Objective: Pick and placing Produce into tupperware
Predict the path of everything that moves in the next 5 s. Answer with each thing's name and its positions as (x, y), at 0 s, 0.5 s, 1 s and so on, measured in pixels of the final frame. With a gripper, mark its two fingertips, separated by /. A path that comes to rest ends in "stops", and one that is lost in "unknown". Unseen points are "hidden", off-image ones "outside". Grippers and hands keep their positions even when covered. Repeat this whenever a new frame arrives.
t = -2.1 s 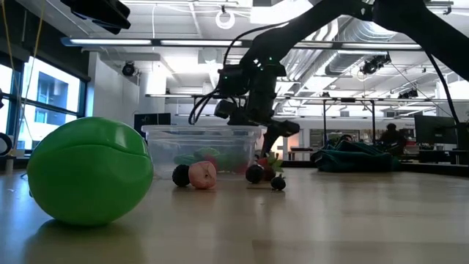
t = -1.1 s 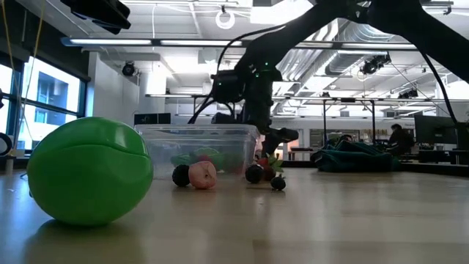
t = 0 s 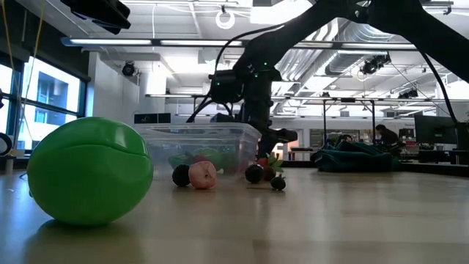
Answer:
small pinkish-red fruit: (245, 166) (245, 166) (247, 132) (236, 80) (220, 81) (222, 124) (230, 151) hidden hidden hidden hidden
robot's right gripper: (242, 171)/(256, 174) (244, 172)/(254, 174) (242, 141)/(252, 144) (236, 80)/(238, 85) (212, 57)/(212, 63) (221, 137)/(223, 138) (227, 156)/(229, 156) (228, 156)/(231, 156) (231, 156)/(233, 156) (230, 154)/(234, 154) (218, 135)/(221, 137)

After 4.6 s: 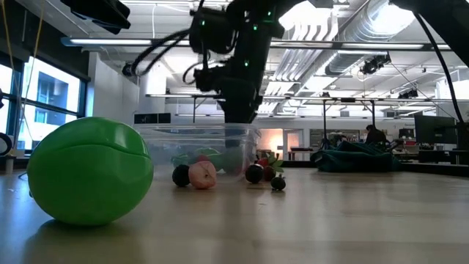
robot's right gripper: (228, 148)/(232, 147) (216, 135)/(219, 136) (213, 134)/(216, 136) (215, 107)/(218, 111) (240, 57)/(242, 59) (289, 84)/(288, 91) (299, 115)/(292, 117) (277, 158)/(273, 159) (275, 180)/(273, 178) (276, 184)/(274, 182) (276, 188)/(274, 184)

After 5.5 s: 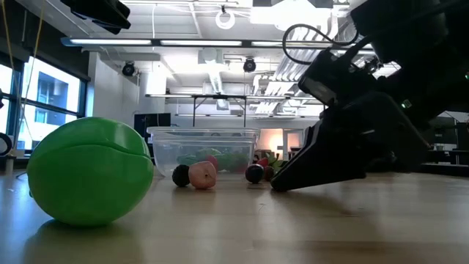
robot's right gripper: (277, 188)/(276, 187) (275, 185)/(274, 184) (246, 64)/(246, 66) (220, 85)/(221, 86) (224, 145)/(225, 146) (225, 151)/(226, 151) (223, 149)/(226, 149) (212, 109)/(215, 109) (213, 62)/(216, 63) (230, 46)/(234, 48) (283, 77)/(284, 83)

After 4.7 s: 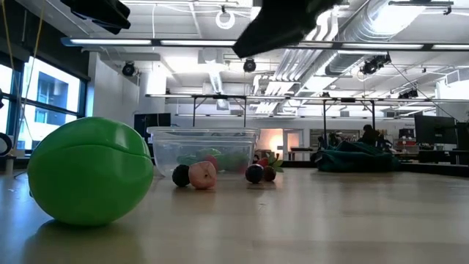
red strawberry with green leaves: (267, 166) (267, 166) (267, 166) (267, 166) (267, 166) (267, 166) (267, 166) (267, 166) (271, 160) (281, 153) (270, 120)
robot's right gripper: (236, 49)/(239, 53) (292, 110)/(293, 113) (276, 144)/(280, 145) (265, 153)/(270, 155) (257, 164)/(264, 165) (258, 166)/(265, 168) (259, 168)/(265, 169) (260, 168)/(264, 169) (263, 159)/(266, 160) (276, 154)/(279, 155) (272, 133)/(276, 136)

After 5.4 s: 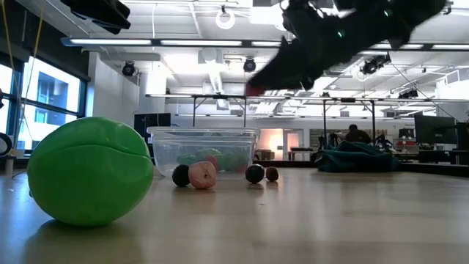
red strawberry with green leaves: (256, 87) (236, 100) (235, 134) (234, 143) (233, 149) (232, 155) stops
robot's right gripper: (251, 84)/(254, 89) (224, 84)/(229, 88) (228, 141)/(233, 141) (226, 144)/(231, 145) (225, 144)/(232, 144) (219, 121)/(225, 124) (232, 89)/(237, 92) (277, 99)/(281, 104) (282, 126)/(281, 130) (276, 150)/(276, 151) (274, 157)/(275, 157)

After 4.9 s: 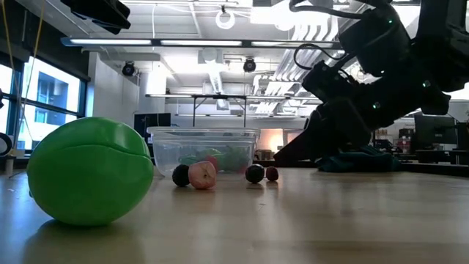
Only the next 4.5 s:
dark red cherry: (272, 174) (272, 174) (272, 174) (272, 174) (272, 174) (272, 174) (270, 166) (270, 139) (257, 107) (236, 80)
robot's right gripper: (275, 158)/(276, 157) (266, 162)/(269, 161) (268, 178)/(271, 176) (268, 179)/(272, 178) (269, 179)/(271, 178) (269, 178)/(270, 178) (267, 172)/(268, 172) (266, 143)/(268, 144) (261, 107)/(262, 108) (231, 81)/(233, 84)

